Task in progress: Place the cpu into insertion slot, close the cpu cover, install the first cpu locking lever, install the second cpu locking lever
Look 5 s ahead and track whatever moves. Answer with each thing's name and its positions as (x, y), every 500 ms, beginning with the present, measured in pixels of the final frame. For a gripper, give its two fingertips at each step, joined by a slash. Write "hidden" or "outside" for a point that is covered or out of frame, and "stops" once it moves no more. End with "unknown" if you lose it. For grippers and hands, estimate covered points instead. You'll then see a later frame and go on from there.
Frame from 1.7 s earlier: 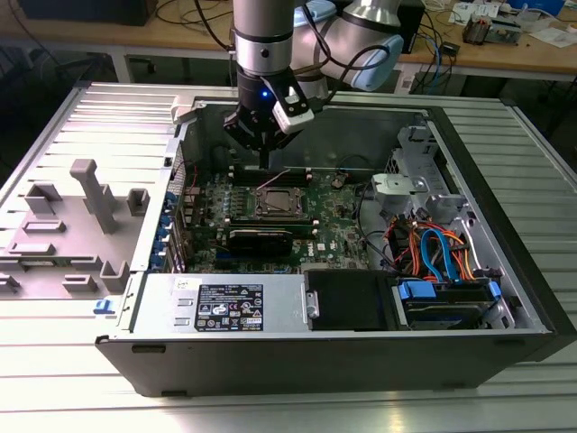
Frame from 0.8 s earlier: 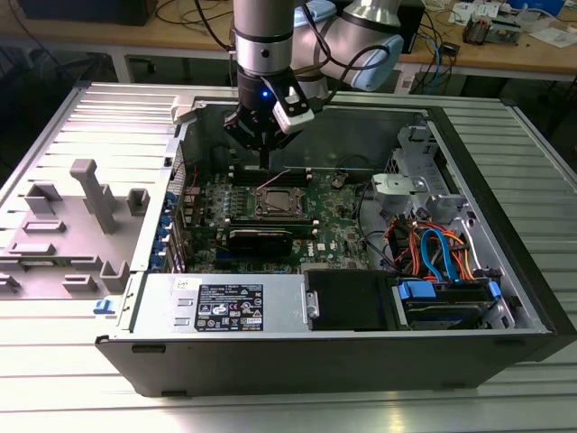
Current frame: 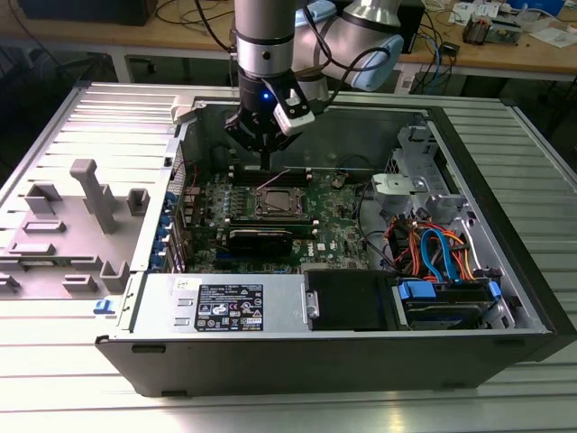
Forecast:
gripper: (265, 167)/(265, 167) (267, 169)/(267, 169) (269, 170)/(268, 170) (270, 171)/(270, 171) (272, 172)/(272, 172) (274, 172)/(273, 172) stops

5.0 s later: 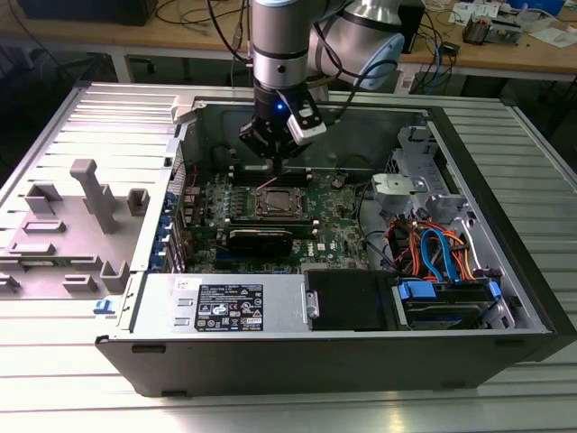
gripper: (277, 173)/(277, 173) (278, 173)/(278, 173) (280, 174)/(279, 174) (280, 175)/(280, 175) (281, 175)/(281, 175) (282, 176)/(281, 176) (283, 177)/(282, 177) (285, 178)/(284, 178) stops

